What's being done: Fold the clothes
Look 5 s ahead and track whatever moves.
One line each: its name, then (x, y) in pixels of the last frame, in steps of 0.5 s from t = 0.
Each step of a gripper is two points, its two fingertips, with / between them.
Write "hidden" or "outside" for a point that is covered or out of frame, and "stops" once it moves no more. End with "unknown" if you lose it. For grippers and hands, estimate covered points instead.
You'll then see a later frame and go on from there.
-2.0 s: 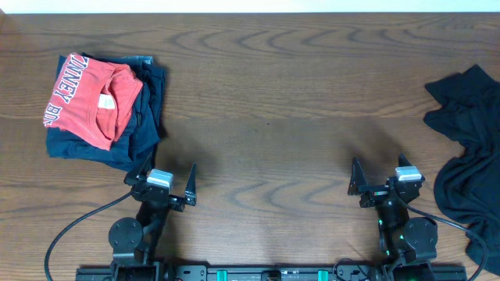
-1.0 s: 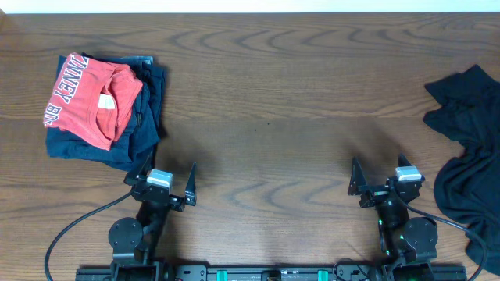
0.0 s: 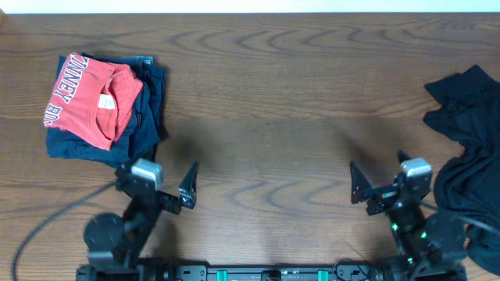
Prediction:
black shirt: (477, 160) (477, 160) (477, 160) (477, 160) (469, 157) (425, 144) (368, 140) (355, 140) (355, 140) (355, 140) (346, 140)
robot's left gripper: (152, 148)/(196, 163) (158, 125)/(198, 127) (169, 126)/(206, 128) (169, 127)/(206, 128) (168, 127)/(205, 128) (137, 105)/(185, 113) (120, 117)/(174, 125) (205, 104)/(244, 116) (255, 90)/(277, 99) (258, 96)/(279, 105) (234, 104)/(235, 104)
robot's right gripper: (354, 162)/(397, 152) (332, 130)/(369, 125) (401, 88)/(434, 102) (422, 108)/(447, 124) (433, 120)/(433, 120) (324, 96)/(324, 96) (268, 131)/(292, 123) (372, 103)/(397, 114) (388, 114)/(413, 129) (388, 119)/(414, 134) (391, 137)/(415, 151)

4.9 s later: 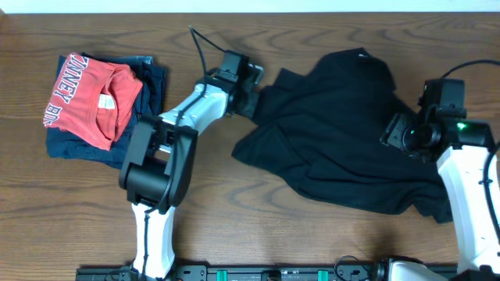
black shirt: (352, 140) (325, 138) (325, 138) (327, 138) (348, 126) (348, 126) (348, 126) (350, 126) (354, 129) stops
robot's left gripper: (250, 105)/(251, 106) (180, 97)/(186, 96) (186, 89)/(205, 89) (208, 101)/(227, 102) (210, 101)/(229, 103) (206, 102)/(240, 105) (202, 114)/(237, 117) (196, 109)/(234, 115) (196, 112)/(233, 118) (206, 139)/(241, 145) (237, 164)/(261, 173)
robot's right gripper: (388, 134)/(412, 147) (412, 146)/(436, 167) (444, 142)/(460, 166) (464, 144)/(467, 149) outside (477, 76)/(491, 109) (439, 148)/(456, 178) (433, 182)/(436, 189) (493, 185)/(497, 197) (489, 166)/(498, 193) (463, 158)/(476, 185)

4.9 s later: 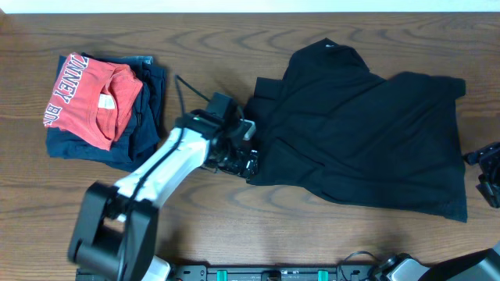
black shirt: (356, 132) (356, 132) (352, 137) (348, 141) (342, 145) (331, 145) (320, 144) (311, 144) (311, 144) (320, 144) (330, 142)
robot's left gripper: (232, 165)/(258, 173) (248, 174)/(250, 174) (220, 176)/(221, 176) (221, 178)/(222, 178) (215, 174)/(229, 175) (235, 123)/(245, 126) (234, 120)/(240, 122) (192, 118)/(198, 118) (191, 110)/(204, 109) (190, 114)/(203, 113) (205, 109)/(223, 111)
robot's right gripper: (466, 157)/(478, 184) (448, 170)/(460, 196) (429, 209)/(438, 232) (433, 235)/(433, 235) (459, 212)/(471, 243) (436, 159)/(447, 180) (418, 155)/(432, 172) (418, 157)/(433, 173) (404, 146)/(417, 157) (415, 155)/(415, 155) (437, 141)/(449, 154)

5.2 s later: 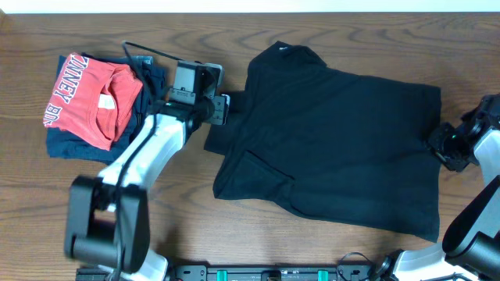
robot's left gripper: (208, 100)/(228, 104) (215, 99)/(233, 103) (214, 98)/(215, 99) (201, 93)/(216, 95) (215, 96)/(229, 100) (226, 96)/(226, 96) (196, 88)/(203, 88) (194, 116)/(209, 116) (198, 118)/(214, 118) (206, 128)/(206, 128) (193, 121)/(193, 121)
robot's right gripper: (426, 143)/(439, 156) (405, 146)/(419, 157) (393, 151)/(408, 159) (390, 161)/(405, 170) stops

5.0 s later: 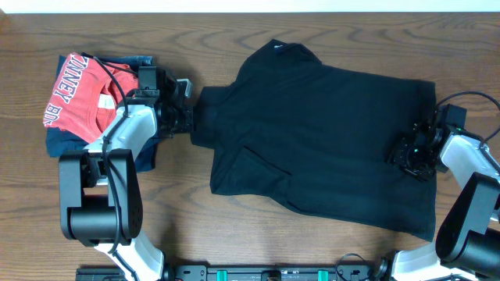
robot's left gripper: (193, 121)/(193, 121) (175, 123)/(194, 123) (176, 95)/(194, 96) (189, 91)/(207, 93) (196, 88)/(212, 91) (206, 91)/(208, 91) (190, 83)/(191, 83) (204, 85)/(220, 86) (204, 85)/(221, 88) (210, 84)/(210, 84) (193, 81)/(206, 81)
robot's right gripper: (388, 161)/(405, 170) (387, 163)/(405, 173) (402, 133)/(419, 144) (371, 152)/(386, 159) (361, 168)/(376, 175) (361, 167)/(376, 174) (366, 168)/(377, 174) (362, 166)/(377, 174) stops

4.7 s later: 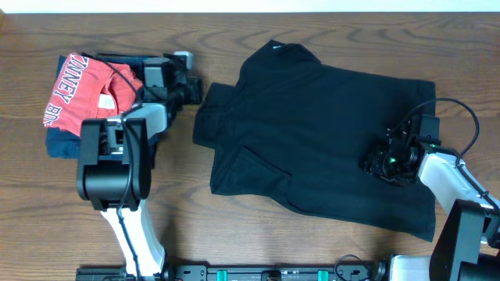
robot's left gripper: (198, 81)/(198, 81) (205, 84)/(219, 86) (204, 85)/(220, 88) (217, 89)/(219, 90) (194, 83)/(195, 83) (217, 93)/(217, 93) (194, 88)/(194, 88) (179, 85)/(185, 84) (189, 120)/(190, 120) (197, 134)/(198, 134) (173, 119)/(174, 119)
robot's right gripper: (362, 165)/(377, 172) (362, 163)/(377, 170) (362, 163)/(377, 171) (362, 163)/(377, 171) (362, 163)/(377, 171) (362, 163)/(377, 171) (362, 163)/(377, 171) (375, 154)/(392, 163) (390, 145)/(410, 155) (390, 147)/(411, 157) (393, 143)/(416, 155)

